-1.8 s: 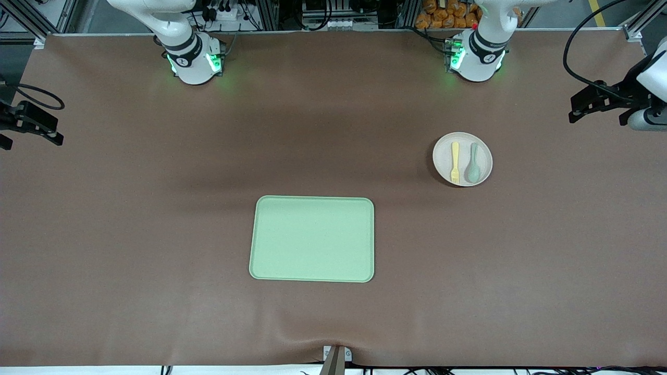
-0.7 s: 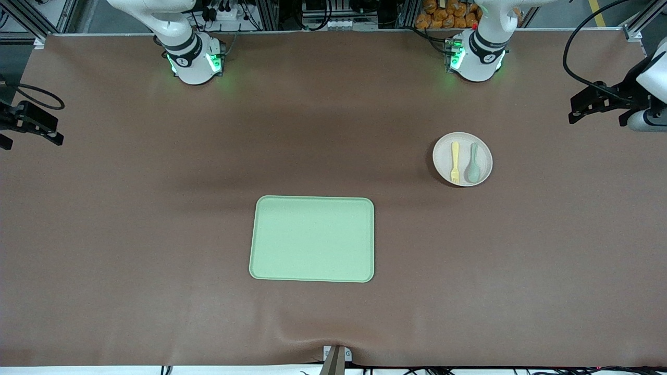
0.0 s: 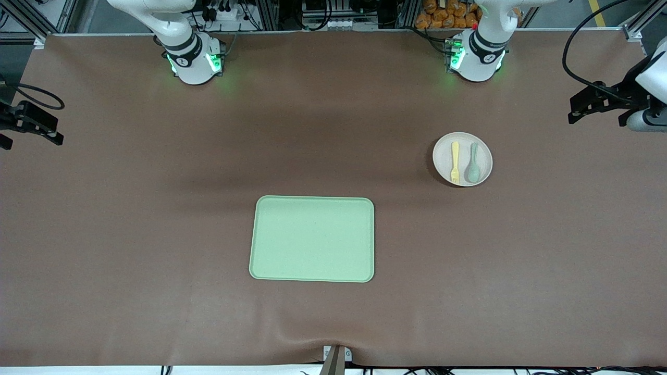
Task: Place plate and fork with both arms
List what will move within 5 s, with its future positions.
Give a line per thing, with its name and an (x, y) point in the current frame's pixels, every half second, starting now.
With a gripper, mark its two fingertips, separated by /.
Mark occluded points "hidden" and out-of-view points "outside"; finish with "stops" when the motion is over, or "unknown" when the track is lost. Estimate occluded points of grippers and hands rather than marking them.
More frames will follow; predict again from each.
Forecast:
robot's left gripper: (571, 120)/(617, 122) (571, 120)/(617, 122) (568, 125)/(614, 127) (557, 157)/(596, 157) (521, 170)/(553, 171) (499, 174)/(528, 174) (491, 167)/(516, 166) (488, 161)/(513, 161) (484, 160)/(509, 161) (481, 159)/(505, 160) (484, 159)/(499, 160)

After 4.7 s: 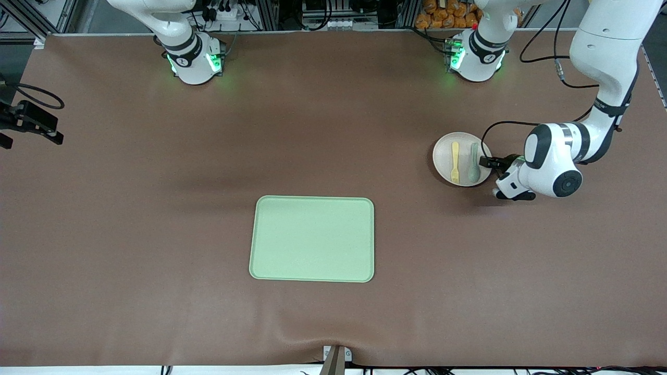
round beige plate: (463, 159) (463, 159) (465, 159) (464, 160) (462, 171) (454, 188) (415, 202) (372, 213) (351, 223) (344, 227) (340, 226)
yellow fork: (454, 162) (454, 162) (457, 162) (457, 163) (456, 174) (447, 192) (406, 206) (362, 216) (342, 226) (335, 229) (332, 228)
grey-green spoon: (473, 164) (473, 164) (475, 164) (476, 164) (476, 173) (468, 190) (430, 204) (387, 215) (366, 225) (358, 229) (354, 230)
robot's left gripper: (481, 159)/(503, 160) (483, 159)/(498, 160) (484, 160)/(493, 160) (488, 159)/(490, 159) (488, 166)/(489, 166) (484, 184)/(486, 184) (446, 201)/(448, 201) (392, 208)/(394, 208) (377, 221)/(379, 221) (370, 225)/(371, 225) (367, 224)/(368, 224)

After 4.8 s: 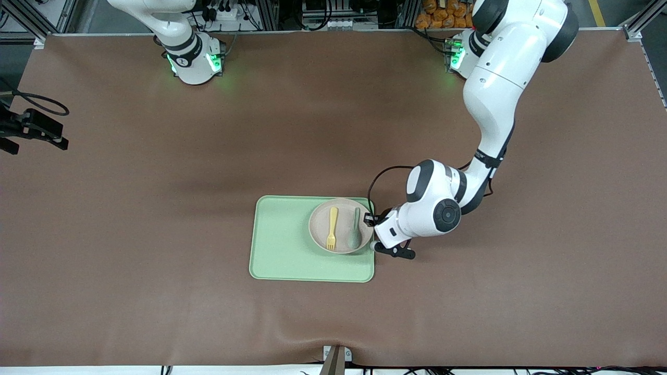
robot's left gripper: (368, 223)/(369, 224) (367, 226)/(368, 226) (365, 227)/(368, 228) (356, 226)/(371, 229) (356, 232)/(380, 237) (365, 236)/(391, 240) (425, 236)/(453, 239) (500, 231)/(530, 229) (518, 190)/(549, 187) (512, 158)/(544, 155) (543, 157)/(579, 153)
robot's right gripper: (19, 150)/(65, 146) (31, 158)/(74, 154) (38, 164)/(80, 160) (50, 168)/(90, 163) (70, 186)/(110, 178) (119, 200)/(159, 189) (223, 230)/(258, 220) (290, 240)/(321, 230) (305, 239)/(331, 229) (316, 237)/(337, 229) (316, 237)/(335, 230)

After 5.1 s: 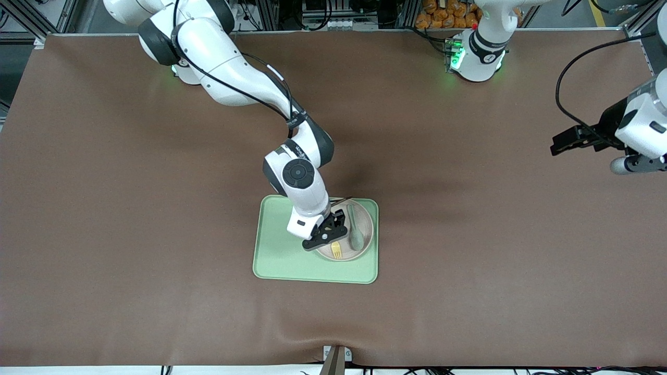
yellow fork: (332, 233) (332, 233) (332, 233) (332, 233) (331, 234) (329, 234) (318, 238) (295, 244) (286, 243) stops
robot's left gripper: (553, 153)/(591, 148) (569, 126)/(613, 126) (575, 111)/(620, 112) (577, 107)/(625, 108) (568, 113)/(614, 113) (559, 123)/(604, 124) (560, 130)/(605, 129) stops
robot's right gripper: (317, 238)/(334, 232) (318, 239)/(334, 233) (320, 237)/(336, 231) (323, 235)/(335, 230) (328, 233)/(333, 231) (325, 232)/(330, 230) (317, 237)/(322, 235) (285, 244)/(290, 243) (281, 238)/(286, 237) (274, 238)/(294, 236) (241, 245)/(272, 244)

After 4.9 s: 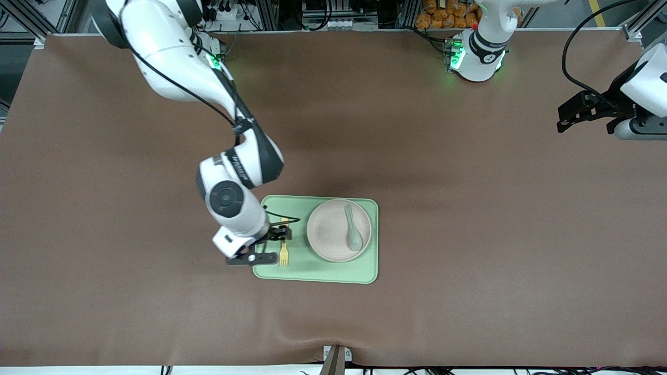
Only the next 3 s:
robot's right gripper: (253, 242)/(283, 240) (175, 246)/(210, 248) (100, 227)/(137, 229) (36, 186)/(76, 190) (45, 152)/(84, 155) (52, 151)/(92, 153) (33, 150)/(77, 151)

